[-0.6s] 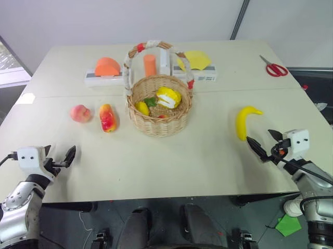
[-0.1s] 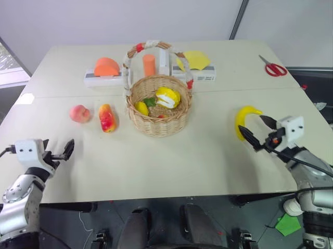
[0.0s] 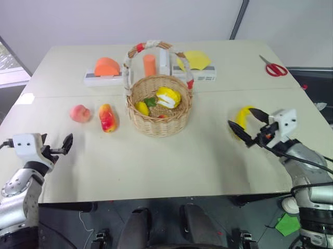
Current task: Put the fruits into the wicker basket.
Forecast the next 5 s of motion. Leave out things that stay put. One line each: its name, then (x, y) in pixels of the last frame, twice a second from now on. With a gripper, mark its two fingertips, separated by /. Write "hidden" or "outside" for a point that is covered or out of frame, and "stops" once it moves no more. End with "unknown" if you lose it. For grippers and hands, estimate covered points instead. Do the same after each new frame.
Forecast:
pink peach: (80, 114) (81, 113) (82, 112) (82, 110) (75, 94) (154, 95) (153, 101) (152, 97) (152, 95) (152, 95) hidden
red and yellow mango: (108, 118) (108, 118) (108, 118) (108, 118) (108, 118) (108, 118) (108, 118) (108, 118) (106, 115) (105, 105) (157, 89)
left gripper: (47, 133)/(72, 133) (57, 125)/(80, 125) (66, 116)/(89, 116) (73, 107)/(94, 108) (67, 87)/(93, 90) (151, 86)/(170, 101) (134, 95)/(152, 106) (112, 106)/(130, 111) (96, 111)/(114, 114) (96, 102)/(112, 106) (149, 82)/(162, 93)
right gripper: (228, 121)/(249, 108) (199, 126)/(217, 108) (170, 131)/(185, 107) (153, 133)/(166, 106) (153, 131)/(166, 104) (154, 126)/(168, 99) (154, 128)/(168, 103) (153, 132)/(167, 107) (153, 134)/(166, 109) (157, 133)/(171, 109) (176, 125)/(191, 104)

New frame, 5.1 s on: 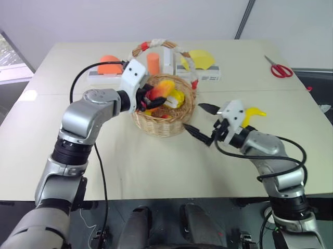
pink peach: hidden hidden (155, 96) (155, 96) (155, 96) (155, 96) (153, 96) (155, 95) (162, 93) hidden hidden
red and yellow mango: (158, 94) (159, 102) (160, 109) (160, 109) (160, 109) (160, 109) (159, 109) (160, 106) (196, 100) (245, 95) (243, 95)
yellow banana: (245, 119) (246, 120) (248, 120) (213, 116) (181, 109) (169, 97) (157, 91) (153, 90) (198, 85) (254, 82) (253, 84)
wicker basket: (163, 96) (163, 96) (163, 96) (163, 96) (163, 96) (163, 96) (161, 96) (163, 93) (204, 88) (255, 84) (254, 85)
left gripper: (153, 87)/(166, 99) (171, 106)/(181, 124) (188, 124)/(196, 150) (157, 113)/(168, 135) (135, 106)/(149, 125) (134, 105)/(149, 123) (136, 105)/(152, 122) (142, 105)/(157, 123) (148, 104)/(163, 122) (146, 106)/(161, 123) (127, 114)/(143, 127)
right gripper: (183, 123)/(198, 104) (209, 124)/(225, 110) (236, 124)/(253, 116) (209, 129)/(220, 121) (184, 129)/(193, 117) (175, 124)/(185, 107) (172, 108)/(186, 93) (185, 87)/(198, 81) (231, 86)/(237, 83) (266, 97)/(275, 91) (223, 118)/(240, 107)

